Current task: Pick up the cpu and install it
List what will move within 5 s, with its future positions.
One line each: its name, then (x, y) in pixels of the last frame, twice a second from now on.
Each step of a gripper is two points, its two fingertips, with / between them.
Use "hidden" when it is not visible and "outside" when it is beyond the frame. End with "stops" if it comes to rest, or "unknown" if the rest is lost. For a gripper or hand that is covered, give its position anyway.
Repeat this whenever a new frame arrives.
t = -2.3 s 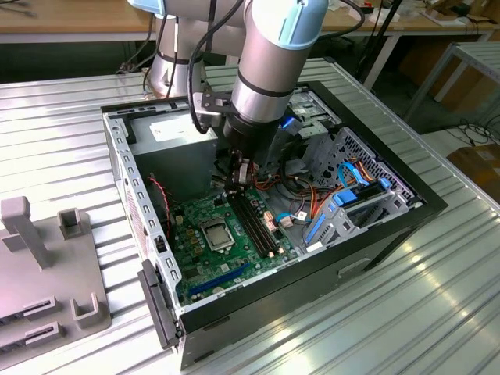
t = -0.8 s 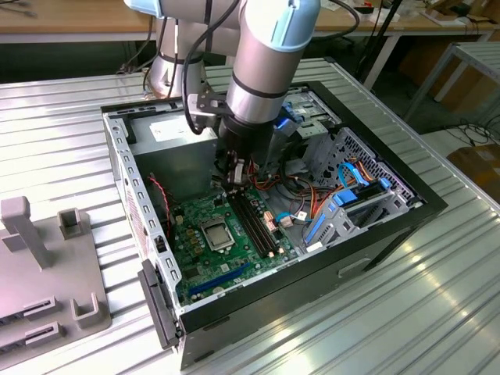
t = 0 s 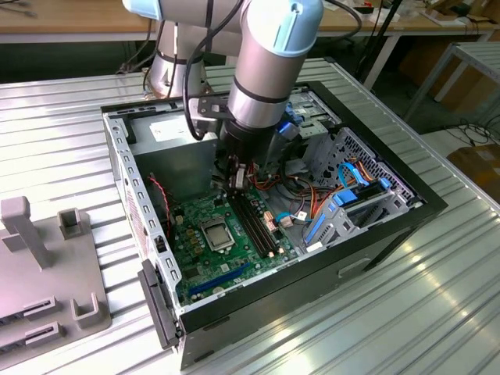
gripper: (228, 192)/(228, 194) (229, 194)/(229, 196) (229, 194)/(229, 196) (229, 195)/(229, 197) (230, 198)/(231, 200) (231, 198)/(231, 200) (229, 199)/(230, 201) stops

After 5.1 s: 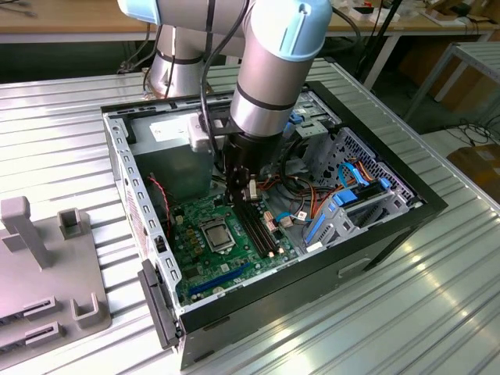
gripper: (230, 202)/(231, 205) (230, 203)/(231, 205) (230, 202)/(231, 204) (231, 204)/(232, 206) (232, 206)/(233, 208) (233, 208)/(234, 211) (236, 213)/(237, 215) (237, 216)/(238, 218) (237, 218)/(239, 220) stops

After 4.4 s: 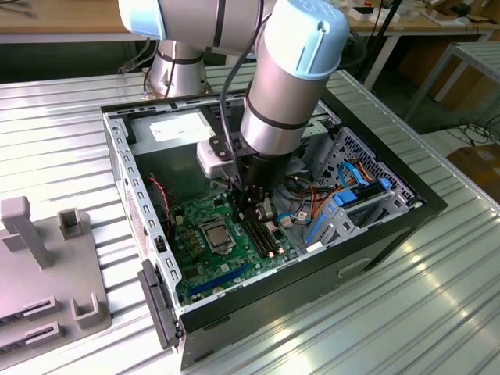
gripper: (238, 219)/(239, 221) (238, 221)/(240, 223) (240, 224)/(241, 226) (240, 225)/(241, 228) (239, 227)/(241, 229) (239, 229)/(240, 231) stops

